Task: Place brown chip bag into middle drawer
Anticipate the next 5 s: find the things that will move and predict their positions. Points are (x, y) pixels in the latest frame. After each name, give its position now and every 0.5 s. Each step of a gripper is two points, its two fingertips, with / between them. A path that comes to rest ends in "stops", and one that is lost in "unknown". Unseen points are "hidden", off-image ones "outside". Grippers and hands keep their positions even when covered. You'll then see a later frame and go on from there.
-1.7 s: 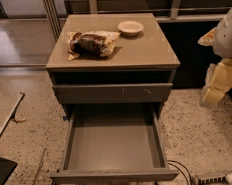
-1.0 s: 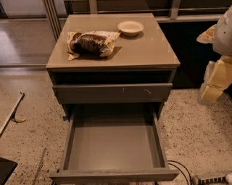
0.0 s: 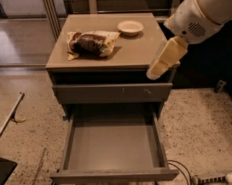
brown chip bag: (92, 44) (92, 44) (92, 44) (92, 44) (92, 44) (92, 44) (92, 44) (92, 44) (92, 44) (90, 45) (87, 44)
robot gripper: (152, 77)/(165, 24) (142, 73)/(157, 24) (132, 68)/(150, 23) (120, 65)/(138, 23) (104, 62)/(119, 26) (93, 60)/(107, 29) (88, 56)/(101, 31) (87, 51)/(97, 32) (86, 50)/(94, 33) (90, 46)/(93, 39) (91, 46)/(93, 40)

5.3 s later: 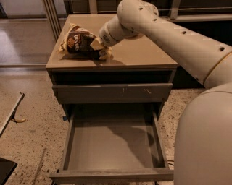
brown chip bag: (85, 43) (93, 46) (106, 46) (115, 62) (117, 86) (116, 112) (116, 130) (114, 133) (113, 133) (109, 135) (108, 136)
robot gripper: (92, 47)/(94, 42) (102, 46)/(103, 41) (116, 45)/(118, 40) (126, 60)/(128, 56) (127, 83)/(129, 79) (124, 109)/(126, 105) (123, 126)/(124, 122) (120, 129)/(121, 125) (119, 129)/(119, 125) (114, 132)/(115, 128) (113, 133)/(114, 129)

